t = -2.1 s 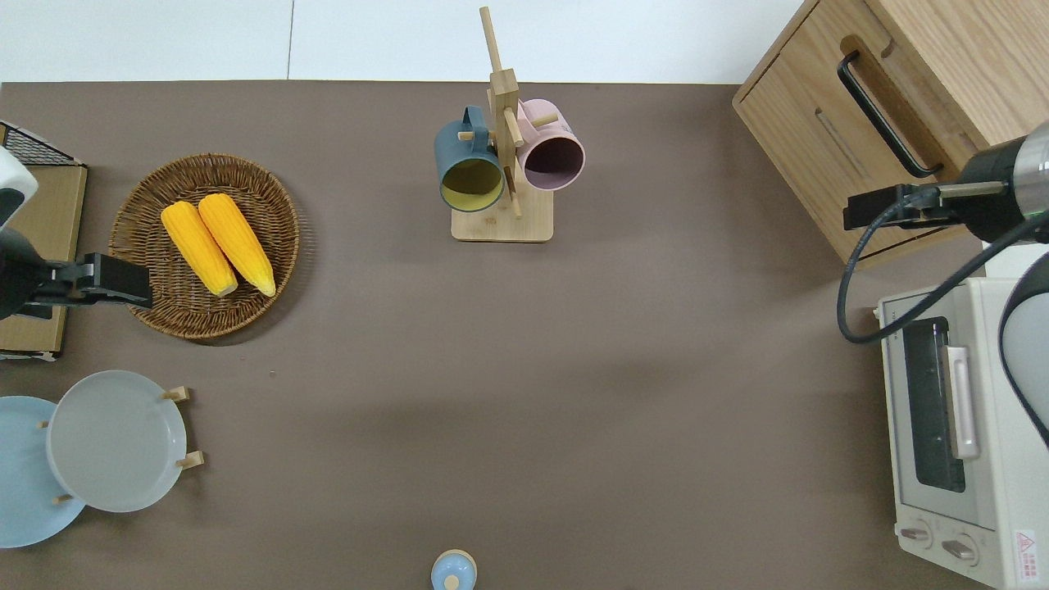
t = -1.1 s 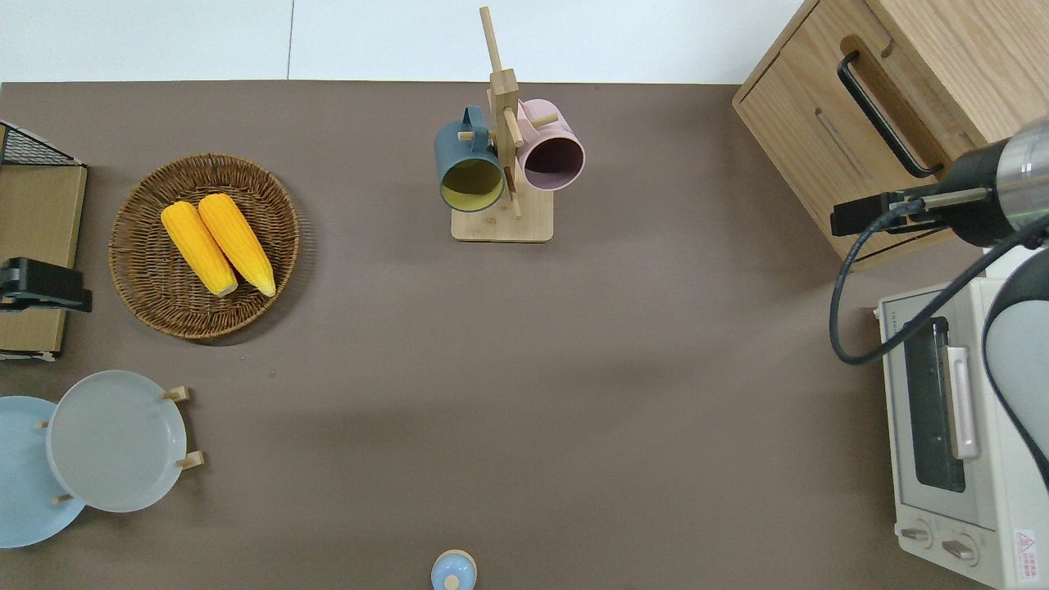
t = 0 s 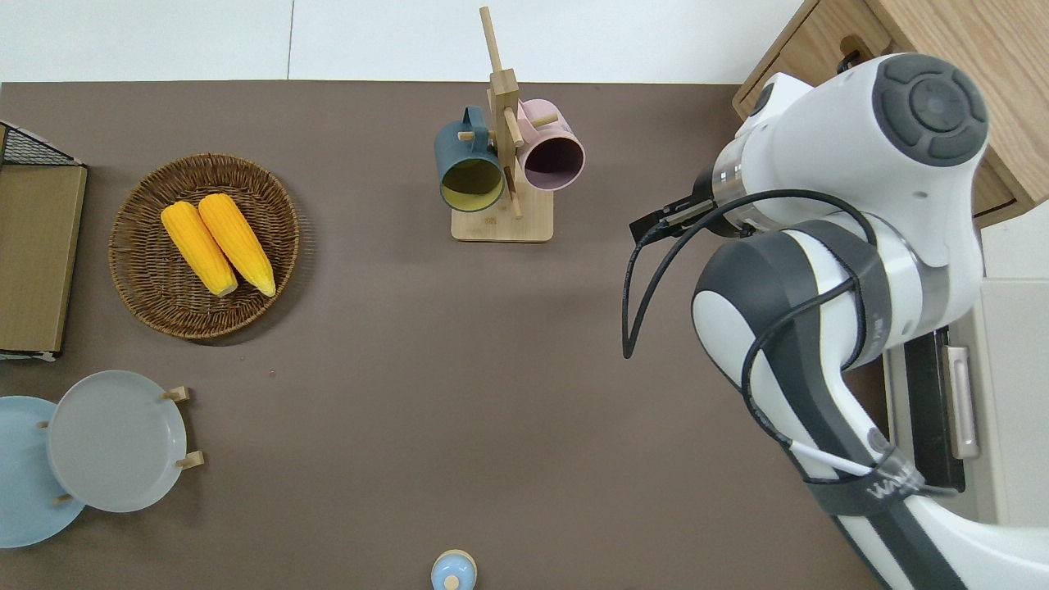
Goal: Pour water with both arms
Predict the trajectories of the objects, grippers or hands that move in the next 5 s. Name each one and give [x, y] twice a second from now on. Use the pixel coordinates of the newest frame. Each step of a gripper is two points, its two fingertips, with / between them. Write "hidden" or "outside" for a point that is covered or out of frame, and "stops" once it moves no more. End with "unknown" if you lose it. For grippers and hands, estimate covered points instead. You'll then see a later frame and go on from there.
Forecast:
right gripper: [643, 220]/[649, 241] [604, 216]/[612, 237] [574, 215]/[584, 235] [570, 195]/[582, 216] [568, 176]/[579, 197] [567, 163]/[577, 183] [567, 157]/[577, 177] [567, 158]/[577, 177] [567, 160]/[575, 175] [567, 162]/[574, 174] [579, 157]/[585, 168]

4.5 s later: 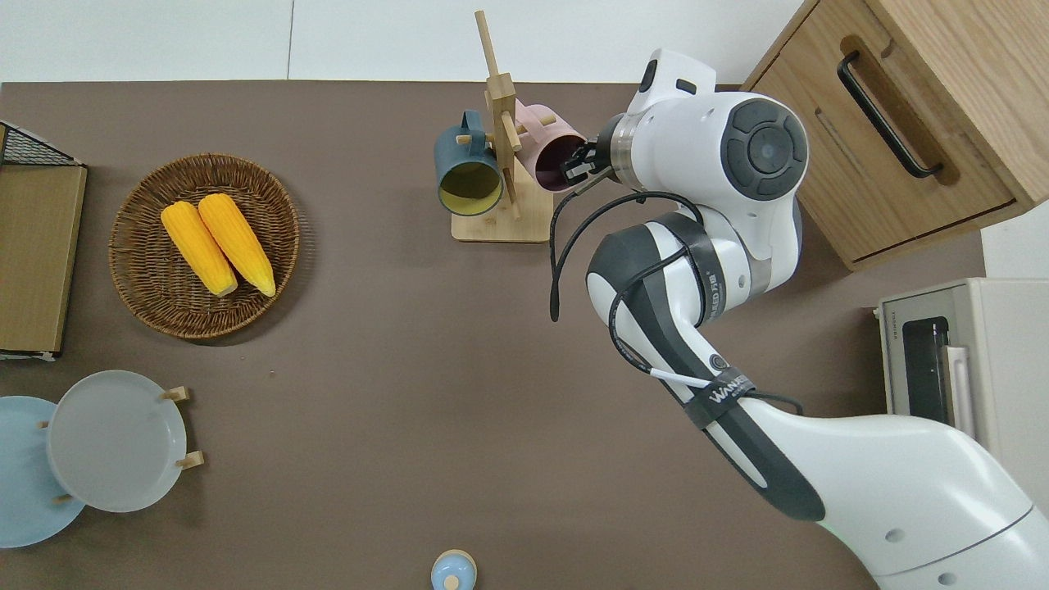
pink mug: [551, 147] [562, 142] [587, 136] [622, 118] [690, 97] [702, 167] [672, 239] [595, 297] [515, 325] [447, 332] [421, 331]
white and clear water bottle: hidden hidden hidden hidden hidden [23, 377] [38, 387] [61, 399] [82, 405] [101, 410] [104, 411]
left gripper: outside outside outside outside outside [49, 374]/[39, 362] [74, 390]/[64, 375] [110, 411]/[98, 391] [137, 421]/[124, 399] [160, 428]/[145, 405] [163, 428]/[148, 406]
right gripper: [567, 162]/[574, 174] [581, 157]/[587, 168] [606, 149]/[613, 161] [646, 130]/[652, 141] [716, 108]/[723, 120] [729, 171]/[735, 181] [688, 232]/[693, 240] [596, 281]/[597, 280] [509, 307]/[507, 299] [439, 318]/[436, 308] [413, 321]/[409, 309]

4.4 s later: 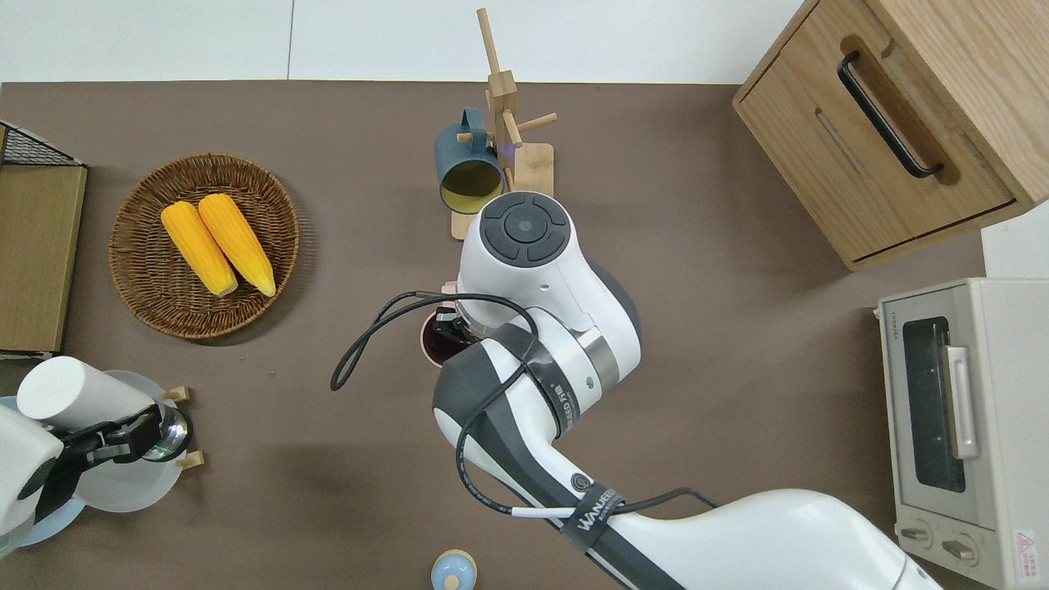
pink mug: [452, 333] [427, 332] [401, 330] [380, 329] stops
white and clear water bottle: [100, 410] [103, 411] [107, 412] [117, 412] [155, 406] [200, 398] [253, 392] [292, 395] [317, 393] [340, 390] [351, 385]
left gripper: [159, 428]/[144, 405] [162, 428]/[147, 405] [165, 429]/[150, 406] [174, 429]/[159, 406] [208, 428]/[195, 406] [251, 423]/[237, 404] [301, 419]/[273, 411] [336, 423]/[306, 416] [359, 422]/[324, 416] [379, 419]/[340, 415] [389, 409]/[346, 410]
right gripper: [444, 318]/[441, 308] [418, 320]/[414, 309] [391, 323]/[387, 309] [372, 322]/[368, 306] [378, 307]/[380, 287] [410, 285]/[418, 258] [514, 257]/[521, 228] [603, 245]/[609, 214] [674, 232]/[679, 203] [743, 221]/[746, 193] [795, 220]/[796, 194]

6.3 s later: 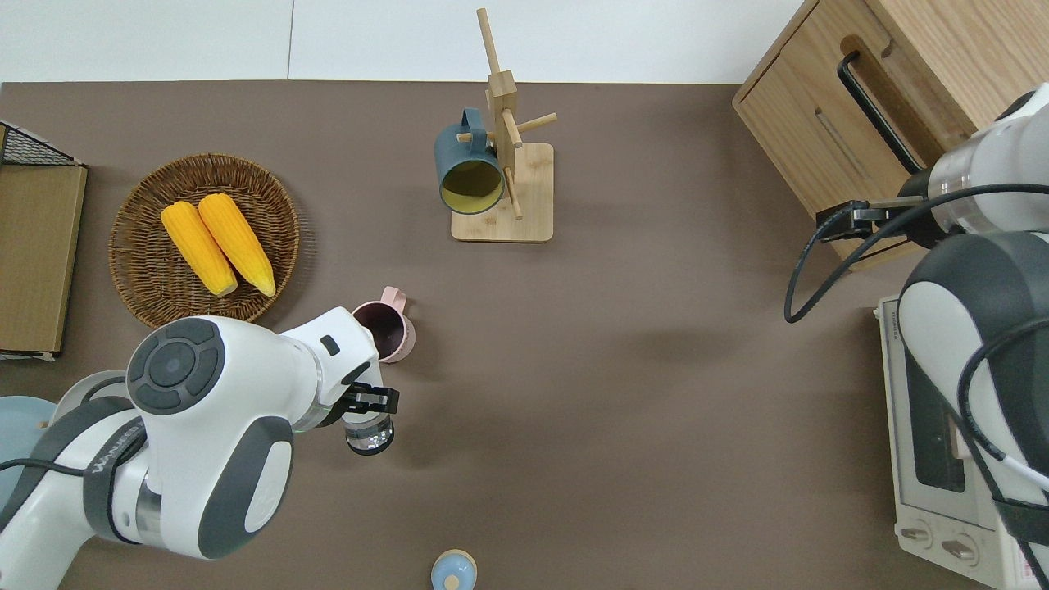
left gripper: [393, 403]/[346, 406] [397, 403]/[344, 407] [397, 404]/[342, 408] [398, 401]/[341, 405] [395, 398]/[337, 400] [395, 394]/[334, 397] [393, 399]/[332, 401] [387, 393]/[328, 395] stops
right gripper: [819, 234]/[819, 211] [825, 233]/[825, 210] [836, 239]/[835, 216] [868, 250]/[867, 225] [888, 260]/[887, 234] [909, 274]/[911, 247] [925, 272]/[929, 246] [908, 274]/[911, 247] stops

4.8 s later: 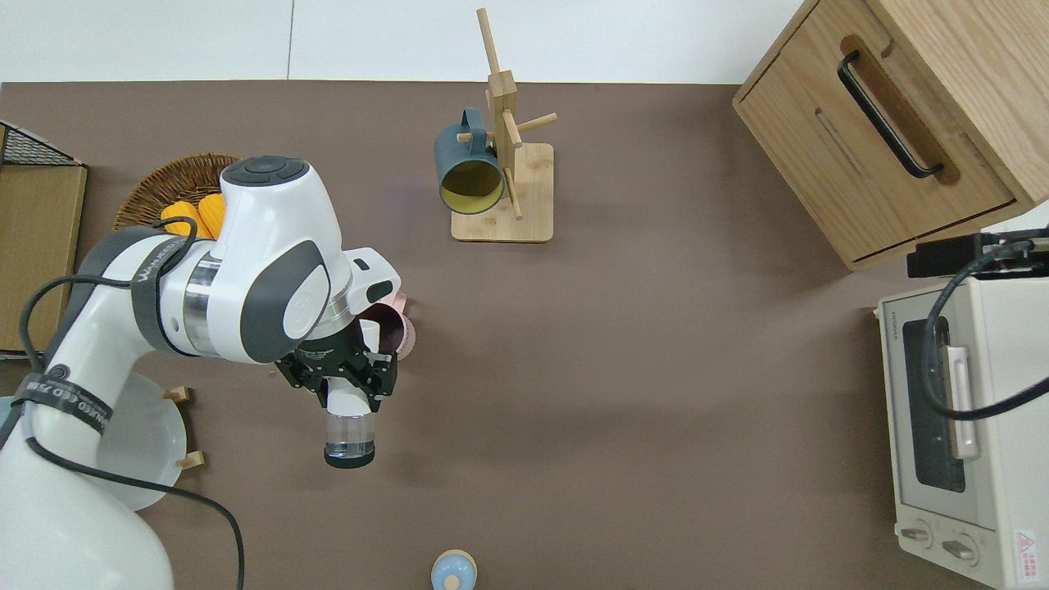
white and clear water bottle: [351, 387] [348, 389] [346, 390] [346, 390] [346, 390] [345, 390] [345, 391] [350, 391] [357, 385] [338, 376] [310, 367]
left gripper: [379, 397]/[323, 395] [376, 400]/[320, 397] [374, 402]/[318, 398] [374, 402]/[318, 398] [374, 402]/[317, 398] [373, 403]/[316, 399] [375, 402]/[317, 400] [382, 398]/[325, 399] [392, 392]/[338, 397] [376, 379]/[324, 390] [351, 364]/[301, 381]

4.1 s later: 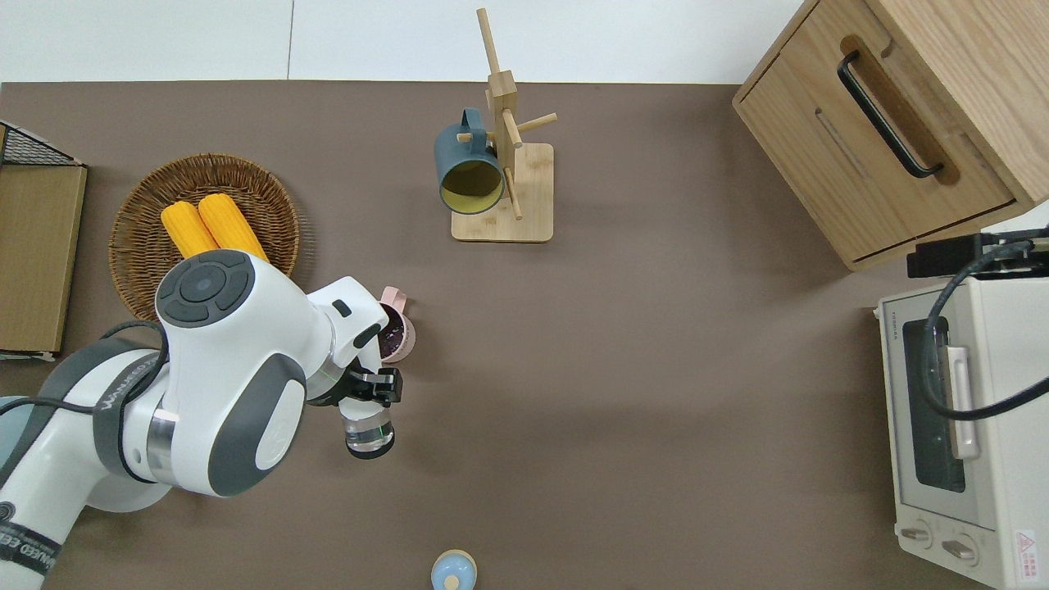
white and clear water bottle: [359, 383] [331, 374] [299, 362] [243, 336] [170, 301] [73, 257] [26, 244] [2, 243] hidden hidden hidden
left gripper: [395, 390]/[341, 397] [370, 375]/[318, 388] [340, 358]/[292, 377] [282, 327]/[241, 351] [208, 290]/[174, 319] [110, 244]/[82, 277] [62, 223]/[39, 259] outside outside outside outside

